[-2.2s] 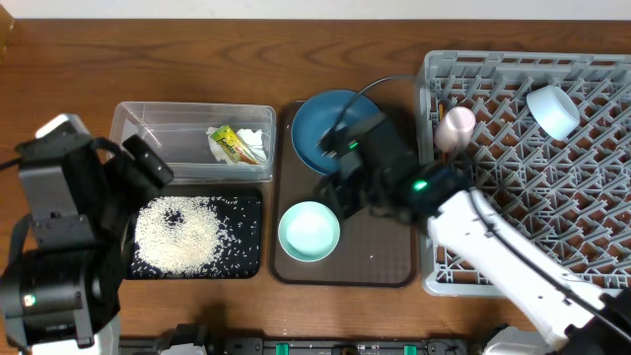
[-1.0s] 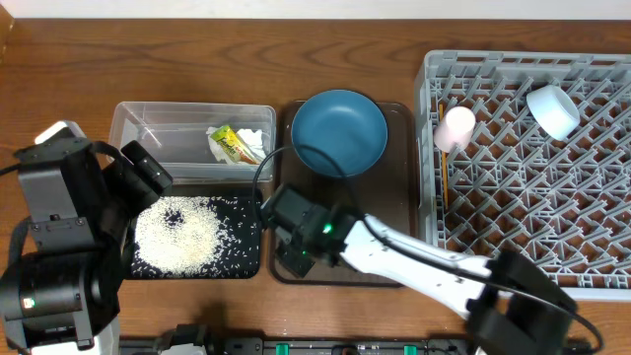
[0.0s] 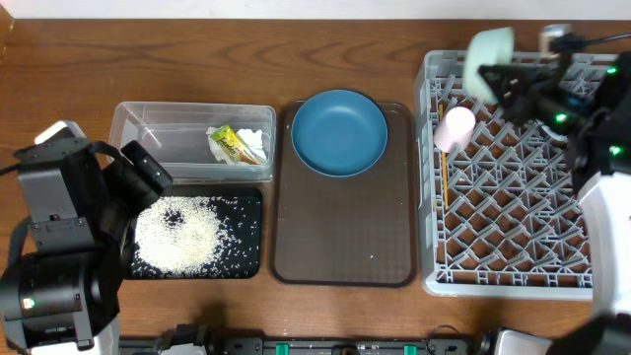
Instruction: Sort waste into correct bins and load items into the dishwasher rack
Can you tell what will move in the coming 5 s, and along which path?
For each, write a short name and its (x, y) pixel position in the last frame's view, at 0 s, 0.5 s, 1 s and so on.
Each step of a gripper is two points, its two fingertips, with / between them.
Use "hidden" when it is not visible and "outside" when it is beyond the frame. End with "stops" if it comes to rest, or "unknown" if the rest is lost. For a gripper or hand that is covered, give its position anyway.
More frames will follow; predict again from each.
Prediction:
mint green bowl: (488, 64) (495, 44) (492, 52) (499, 59) (511, 70) (512, 75) (509, 84) stops
robot's right gripper: (482, 67)/(482, 67) (493, 47)/(493, 47) (485, 59)/(485, 59) (497, 63)/(497, 63) (515, 74)/(515, 74) (533, 78)/(529, 85) (562, 82)/(556, 90) (585, 50)/(580, 59) (489, 43)/(512, 46) (490, 69)/(513, 69) (503, 106)/(528, 107)

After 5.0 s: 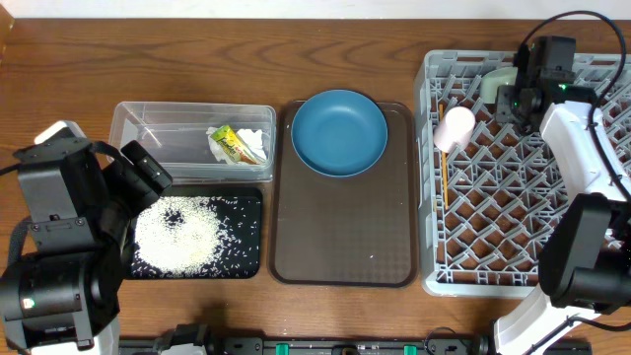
dark blue plate: (339, 133) (339, 133) (339, 133) (339, 133) (339, 133) (339, 133) (329, 153) (405, 167) (481, 181) (527, 189) hidden
robot's right gripper: (503, 106)/(528, 107) (423, 114)/(459, 117) (375, 148)/(386, 147) (372, 150)/(383, 152) (370, 146)/(381, 149) (371, 160)/(379, 162) (378, 162)/(378, 162) (436, 150)/(436, 150) (543, 169)/(543, 169) (620, 173)/(620, 173) outside

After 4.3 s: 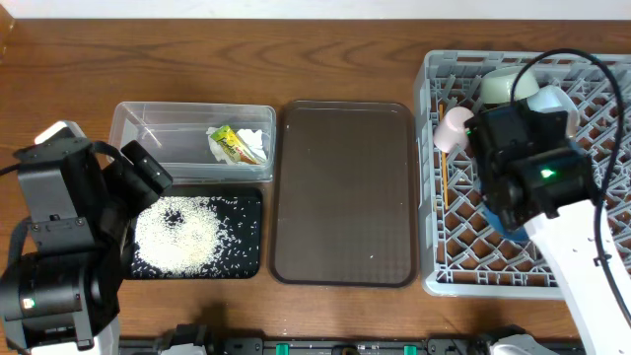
dark blue plate: (527, 189) hidden hidden (605, 205) hidden (599, 201) (594, 202) (590, 201) (579, 200) (568, 200) (554, 200)
robot's right gripper: (588, 174)/(588, 174) outside outside outside outside outside (626, 145)/(626, 145) (618, 142)/(618, 142) (596, 138)/(597, 137) (552, 148)/(557, 145) (496, 155)/(518, 145)

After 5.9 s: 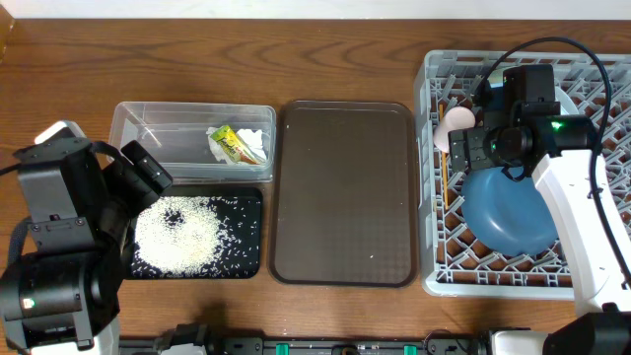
robot's right gripper: (452, 151)/(503, 144) (452, 151)/(503, 144) (452, 151)/(503, 144) (452, 151)/(503, 144) (457, 147)/(511, 140) (491, 148)/(560, 140) (532, 204)/(620, 197) (547, 274)/outside (518, 241)/(596, 236) (504, 208)/(573, 201) (501, 198)/(571, 188)

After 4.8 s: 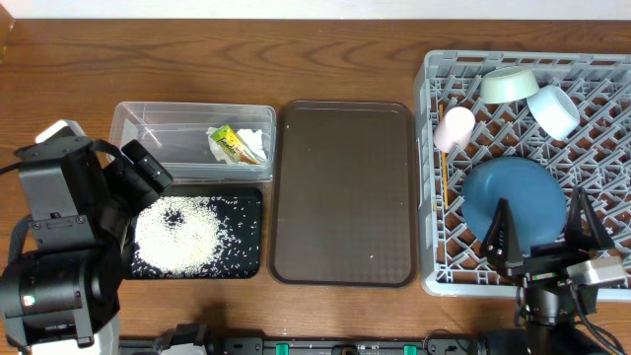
robot's left gripper: (100, 183)/(151, 149) (100, 183)/(151, 149) (100, 183)/(151, 149) (100, 183)/(151, 149) (100, 183)/(151, 149) (101, 183)/(152, 149) (112, 207)/(162, 174) (140, 244)/(183, 216) (158, 220)/(199, 199) (159, 208)/(198, 190) (165, 207)/(205, 193)
robot's right gripper: (504, 199)/(575, 189) (491, 197)/(557, 187) (468, 195)/(522, 195) (467, 199)/(519, 203) stops

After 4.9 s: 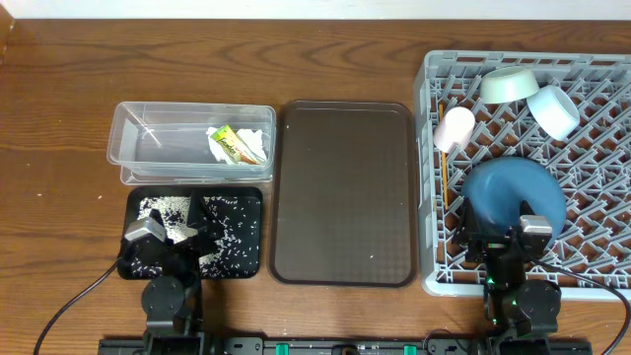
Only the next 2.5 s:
robot's left gripper: (162, 208)/(201, 193) (166, 207)/(209, 195) (177, 203)/(225, 200) stops

